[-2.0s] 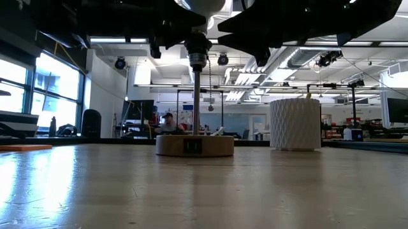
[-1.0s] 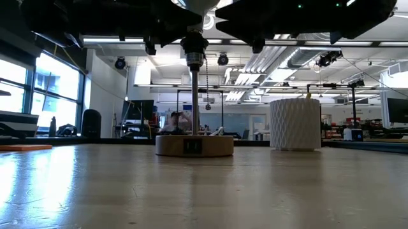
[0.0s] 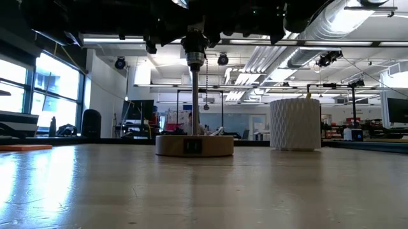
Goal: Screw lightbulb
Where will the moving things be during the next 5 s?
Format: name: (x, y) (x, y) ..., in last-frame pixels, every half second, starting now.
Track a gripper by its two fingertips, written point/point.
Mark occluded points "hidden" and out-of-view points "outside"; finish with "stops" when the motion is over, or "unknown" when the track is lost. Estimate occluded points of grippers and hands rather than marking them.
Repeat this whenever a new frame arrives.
white light bulb: (194, 4) (196, 3) (192, 4) (191, 3) (195, 1) (204, 2) (202, 4) (197, 4) (192, 4) (188, 5) (189, 6)
robot's left gripper: (198, 38)/(201, 31) (193, 46)/(198, 37) (167, 25)/(170, 13) outside outside outside outside outside outside outside outside
robot's right gripper: (189, 5)/(183, 18) (186, 10)/(182, 20) (183, 17)/(180, 26) (182, 13)/(179, 21) (191, 4)/(190, 13) (191, 7)/(190, 17) (186, 16)/(185, 26) (184, 19)/(184, 28) (177, 19)/(176, 28) (176, 14)/(176, 22) (174, 10)/(175, 20)

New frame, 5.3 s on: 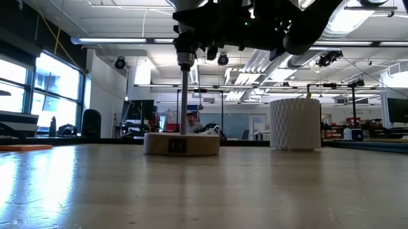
white light bulb: (189, 6) (186, 8) (189, 4) (178, 7) (176, 7) (196, 2) (198, 5) (194, 10) (192, 12) (189, 13) (186, 12)
robot's right gripper: (173, 16)/(174, 27) (175, 21)/(176, 32) (179, 17)/(179, 30) (179, 20)/(179, 28) (179, 23)/(180, 29) (200, 9)/(200, 17) (188, 18)/(187, 26) (186, 30)/(185, 38) (184, 34)/(184, 41) (184, 34)/(184, 42) (186, 26)/(186, 38)

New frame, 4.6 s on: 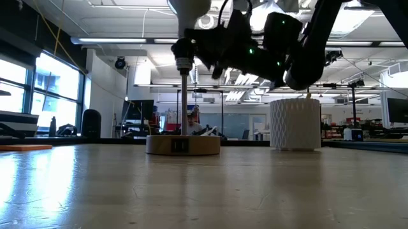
white light bulb: (189, 13) (185, 11) (183, 11) (182, 11) (182, 11) (182, 11) (181, 11) (180, 12) (180, 12) (179, 12) (186, 12)
robot's left gripper: outside outside outside outside outside (129, 30)/(129, 30) outside outside outside outside outside
robot's right gripper: (184, 36)/(184, 46) (187, 25)/(187, 36) (187, 23)/(187, 35) (187, 24)/(187, 36) (192, 23)/(192, 35) (227, 65)/(231, 68) (214, 20)/(212, 28) (209, 9)/(210, 20) (207, 34)/(208, 43) (197, 25)/(194, 40) (186, 18)/(177, 33)

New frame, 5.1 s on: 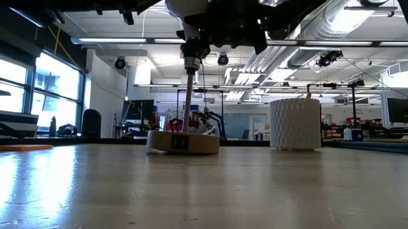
white light bulb: (187, 12) (184, 13) (198, 8) (212, 3) (205, 3) (198, 2) (193, 3) (193, 3) (202, 4) (211, 5) (209, 4)
lamp with round wooden base: (188, 99) (191, 99) (188, 100) (186, 102) (186, 102) (186, 102) (186, 102) (186, 102) (183, 103) (179, 105) (184, 103)
robot's left gripper: outside (165, 2)/(165, 2) (168, 19)/(168, 19) (192, 20)/(196, 12) (205, 21)/(210, 13) (197, 28)/(199, 24) (195, 32)/(196, 26) (191, 42)/(192, 38) (174, 49)/(182, 45) (159, 68)/(169, 67) (179, 71)/(189, 70)
robot's right gripper: (186, 19)/(178, 32) (182, 21)/(180, 29) (193, 4)/(191, 12) outside outside outside/(181, 11) outside/(175, 6) (186, 1)/(179, 7) (197, 11)/(190, 17) stops

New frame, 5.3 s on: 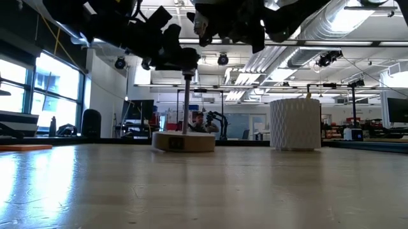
white light bulb: (208, 3) (204, 3) (201, 5) (198, 8) (195, 10) (192, 12) (188, 14) stops
lamp with round wooden base: (186, 102) (193, 100) (194, 100) (193, 100) (191, 101) (187, 101) (182, 102) stops
robot's left gripper: (190, 68)/(196, 65) (201, 60)/(203, 54) (201, 60)/(203, 55) (200, 61)/(203, 56) (195, 61)/(200, 58) (186, 60)/(192, 59) (183, 59)/(190, 58) (177, 58)/(186, 55) (180, 62)/(185, 57) (187, 75)/(189, 72) (200, 75)/(200, 71)
robot's right gripper: (196, 6)/(189, 13) (193, 10)/(186, 16) (191, 14)/(184, 20) (190, 26)/(184, 32) (185, 44)/(181, 50) (173, 53)/(176, 58) (172, 51)/(176, 57) (173, 53)/(177, 58) (175, 51)/(178, 56) stops

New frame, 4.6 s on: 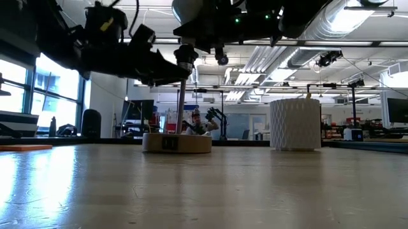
robot's left gripper: (188, 77)/(189, 73) (200, 75)/(199, 73) (195, 75)/(200, 73) (196, 72)/(203, 72) (197, 72)/(196, 67) (196, 74)/(196, 71) (192, 72)/(197, 70) (170, 59)/(172, 57) outside outside outside
robot's right gripper: (174, 50)/(178, 56) (174, 49)/(177, 55) (175, 50)/(180, 56) (175, 52)/(180, 57) (175, 48)/(177, 54) (176, 50)/(178, 56) (174, 51)/(179, 57) (175, 51)/(180, 57) (174, 52)/(178, 57) (177, 48)/(182, 55) (192, 44)/(196, 51)

